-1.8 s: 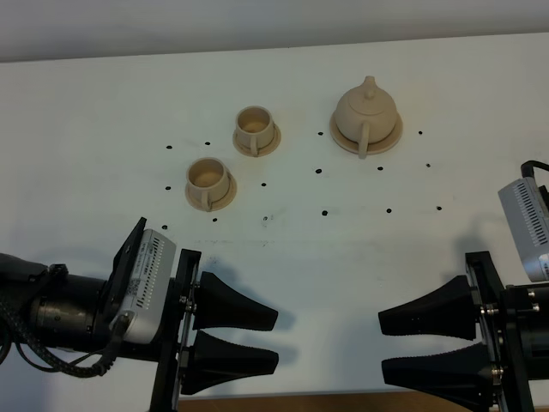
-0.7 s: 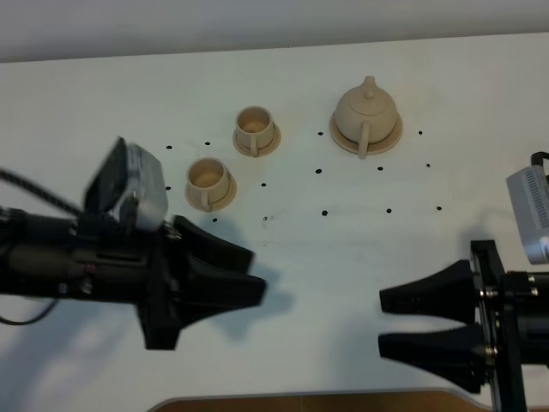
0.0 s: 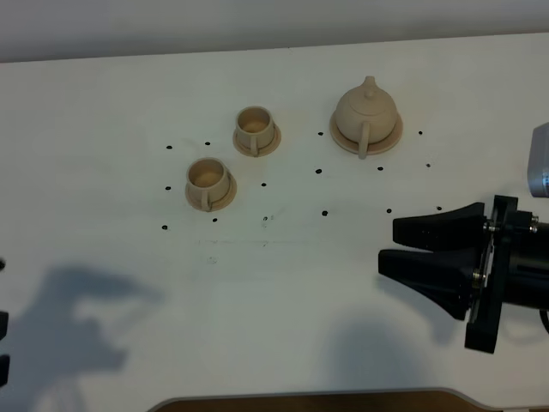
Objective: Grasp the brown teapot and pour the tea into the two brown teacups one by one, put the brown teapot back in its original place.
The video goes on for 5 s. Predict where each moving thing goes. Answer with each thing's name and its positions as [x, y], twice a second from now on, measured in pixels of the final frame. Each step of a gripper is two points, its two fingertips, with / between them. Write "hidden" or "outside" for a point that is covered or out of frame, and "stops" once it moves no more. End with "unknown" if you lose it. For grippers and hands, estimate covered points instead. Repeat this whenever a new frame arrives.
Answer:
right gripper: [394, 231]/[379, 262] [392, 205]/[377, 237] [392, 176]/[375, 206] [394, 143]/[376, 170] [396, 104]/[379, 119] [397, 90]/[373, 91] [393, 114]/[359, 113] [382, 124]/[349, 123] [378, 132]/[345, 130] [380, 143]/[347, 141] [379, 146]/[347, 143]

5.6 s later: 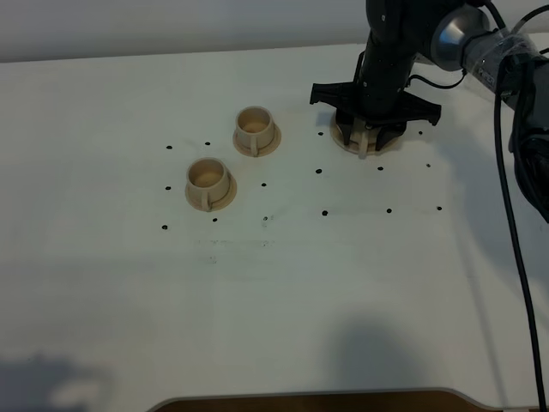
brown teapot: [366, 116] [367, 115] [371, 105] [369, 110] [367, 115] [367, 115] [367, 115] [367, 115] [367, 114] [368, 110] [370, 102]
right gripper: [378, 149]/[347, 144] [381, 149]/[349, 144] [386, 139]/[355, 136] [383, 144]/[353, 140] [380, 148]/[350, 145] [381, 144]/[351, 141] [384, 141]/[354, 140] [381, 141]/[362, 141] [379, 142]/[368, 142] [381, 137]/[369, 137] [385, 128]/[373, 128]

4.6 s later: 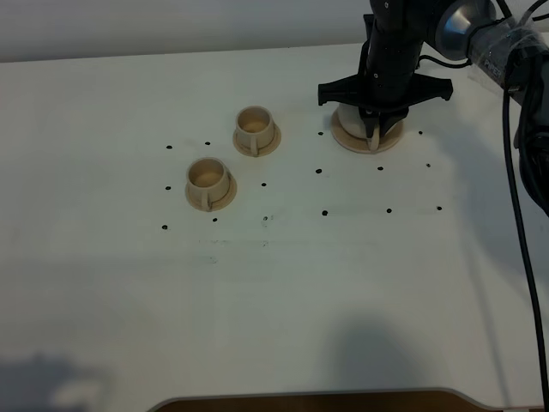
brown teapot: [368, 110] [370, 101] [353, 88] [302, 96] [293, 104] [290, 105] [289, 104] [289, 99] [288, 97] [288, 95] [288, 92]
right gripper: [381, 136]/[370, 136] [385, 127]/[373, 127] [374, 112]/[362, 115] [334, 113]/[326, 119] [328, 111]/[322, 119] [326, 109]/[322, 117] [325, 103]/[323, 112] [327, 93]/[326, 102] [327, 85]/[327, 94] [327, 78]/[329, 86] [327, 70]/[330, 78]

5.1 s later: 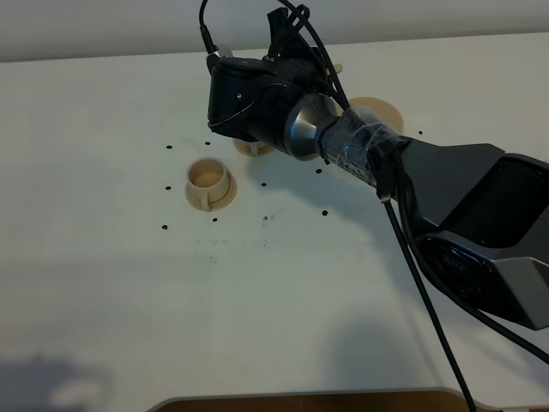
brown teapot: [288, 92] [287, 91] [286, 90] [285, 88] [286, 93] [289, 98] [292, 103] [295, 108] [292, 111] [288, 114] [288, 127]
right gripper: [327, 69]/[330, 77] [323, 65]/[328, 73] [320, 61]/[325, 69] [317, 57]/[323, 65] [321, 72]/[325, 80] [325, 88]/[325, 96] [327, 105]/[323, 112] [330, 122]/[322, 129] [328, 129]/[318, 135] [324, 132]/[314, 138] [325, 145]/[315, 151]

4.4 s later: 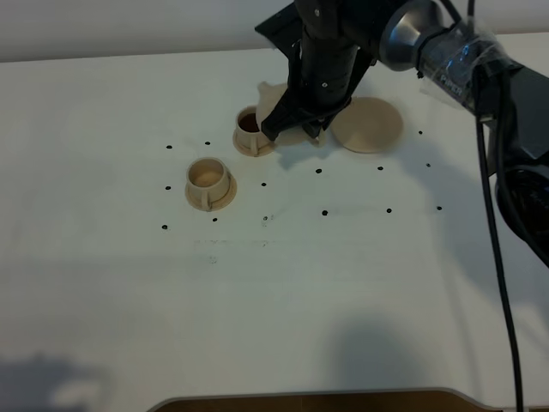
brown teapot: [288, 112] [288, 125] [287, 138] [259, 147] [244, 156] [243, 156] [244, 154] [244, 147] [243, 140] stops
right gripper: [324, 130]/[314, 136] [325, 144]/[315, 149] [325, 157]/[315, 163] [301, 162]/[294, 169] [287, 161]/[284, 169] [285, 155]/[283, 164] [284, 148]/[283, 157] [281, 138]/[282, 147] [276, 128]/[279, 137] [274, 124]/[279, 133] [271, 117]/[277, 126]

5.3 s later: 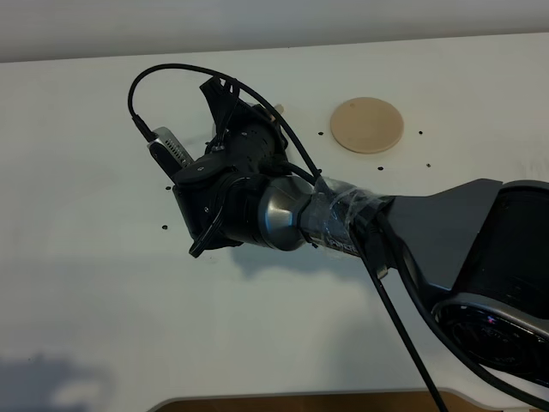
brown teapot: [242, 134] [236, 130] [232, 125] [231, 123] [230, 121] [230, 119] [229, 119] [234, 123] [239, 132] [241, 153] [243, 174]
right gripper: [269, 112]/[276, 120] [256, 107]/[266, 115] [249, 100]/[260, 106] [247, 96]/[259, 103] [245, 92]/[257, 99] [244, 90]/[256, 97] [244, 89]/[256, 95] [253, 96]/[264, 103] [264, 110]/[273, 119] [276, 144]/[277, 153] [287, 178]/[282, 187]

